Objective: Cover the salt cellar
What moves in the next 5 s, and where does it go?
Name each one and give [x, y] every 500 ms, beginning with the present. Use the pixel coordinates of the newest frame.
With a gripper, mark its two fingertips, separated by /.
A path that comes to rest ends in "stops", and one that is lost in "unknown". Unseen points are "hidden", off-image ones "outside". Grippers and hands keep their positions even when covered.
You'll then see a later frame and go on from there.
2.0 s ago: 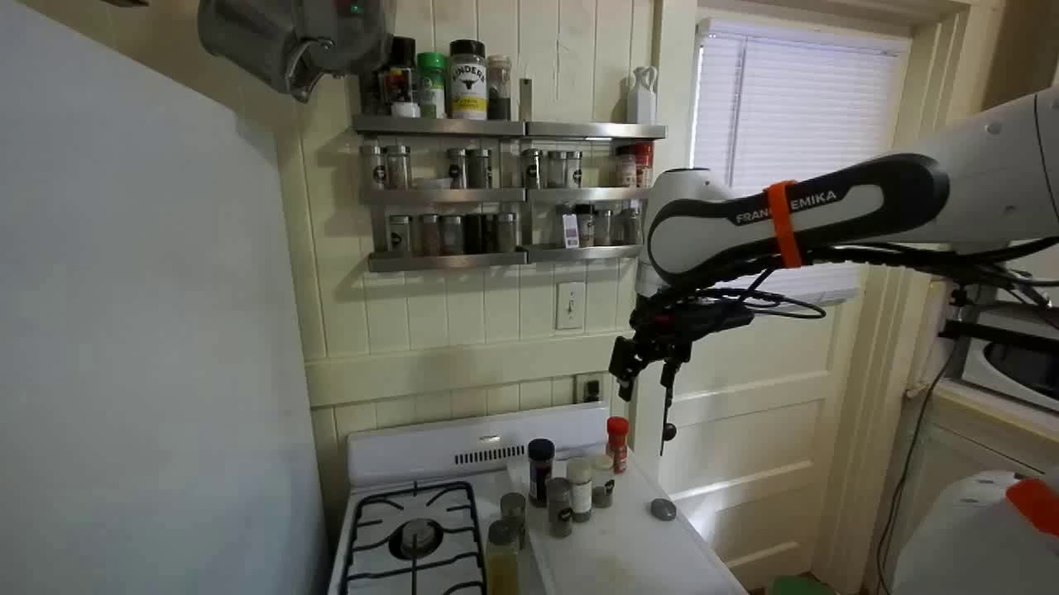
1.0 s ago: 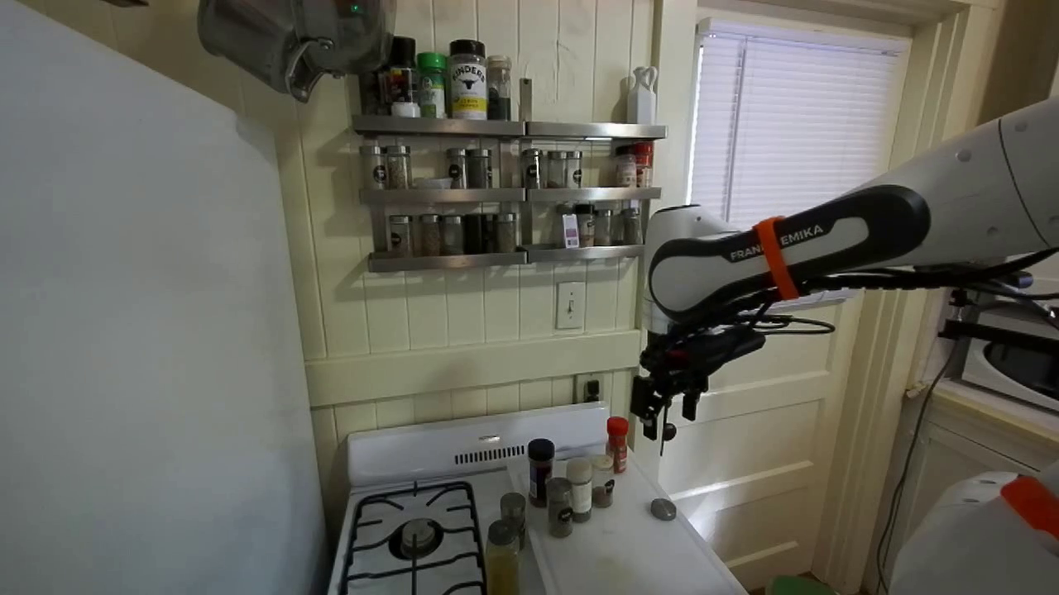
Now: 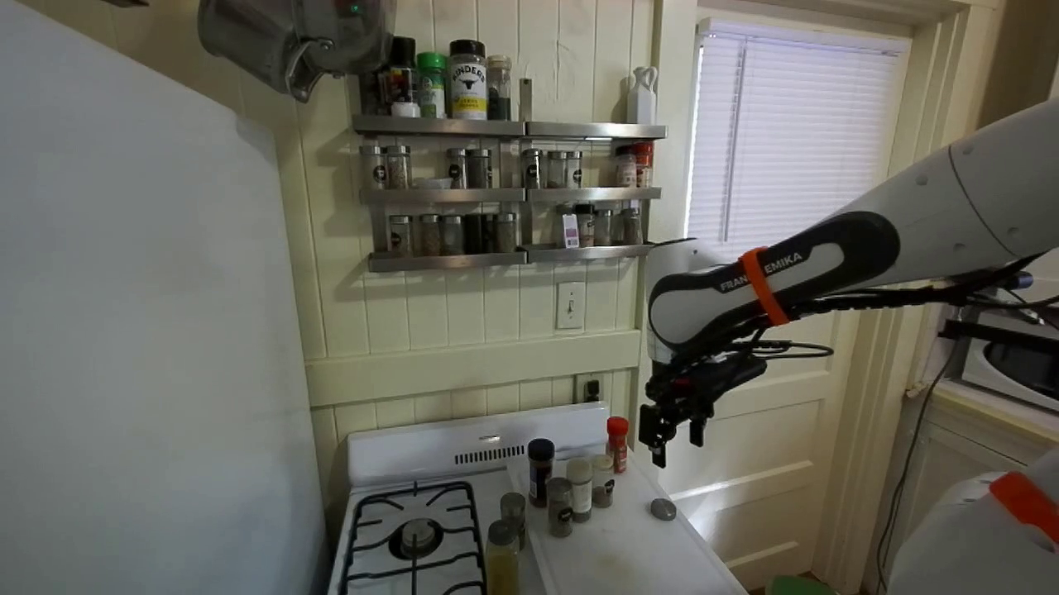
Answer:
round silver lid: [664, 509] [664, 509] [664, 509] [664, 509] [664, 509] [665, 508] [666, 508] [667, 507] [667, 505] [664, 500] [653, 480]
gripper: [696, 445]/[662, 465] [692, 460]/[659, 477] [692, 467]/[659, 484] [693, 474]/[659, 491] [698, 491]/[664, 508] [687, 492]/[655, 508] [680, 500]/[655, 513] [677, 498]/[650, 511] [669, 497]/[653, 505] [668, 496]/[651, 504] [655, 474]/[639, 482]

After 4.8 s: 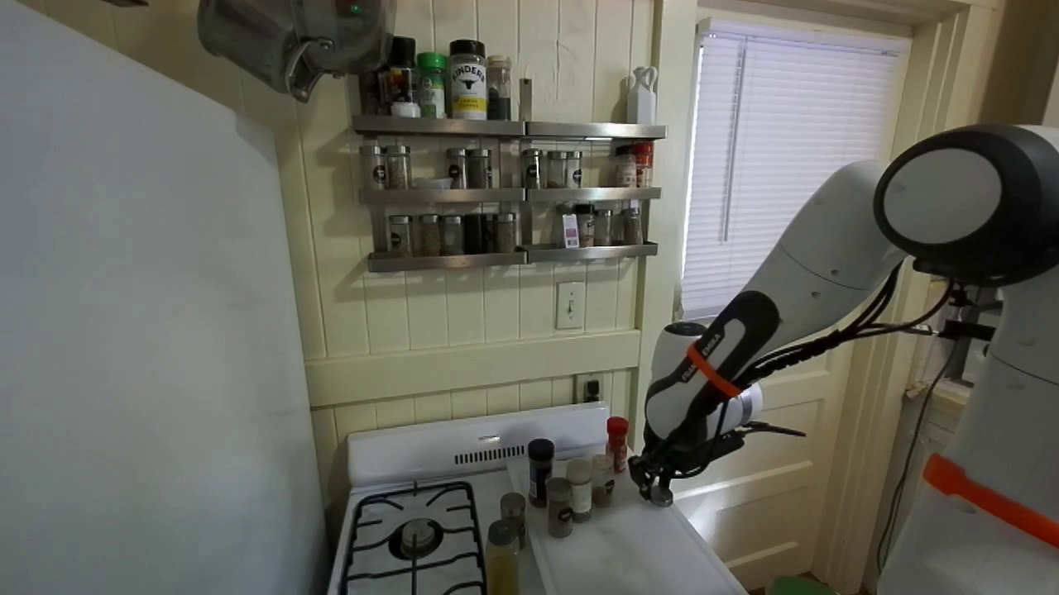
round silver lid: [660, 496] [643, 458] [628, 441] [614, 439] [606, 450] [603, 455] stops
gripper: [661, 488]/[645, 496] [644, 450]/[628, 458] [630, 429]/[614, 436] [616, 429]/[600, 436] [606, 444]/[590, 451] [603, 449]/[587, 456] [603, 449]/[587, 456] [603, 453]/[587, 461] [602, 454]/[587, 462] [610, 447]/[580, 462] [611, 445]/[579, 461]

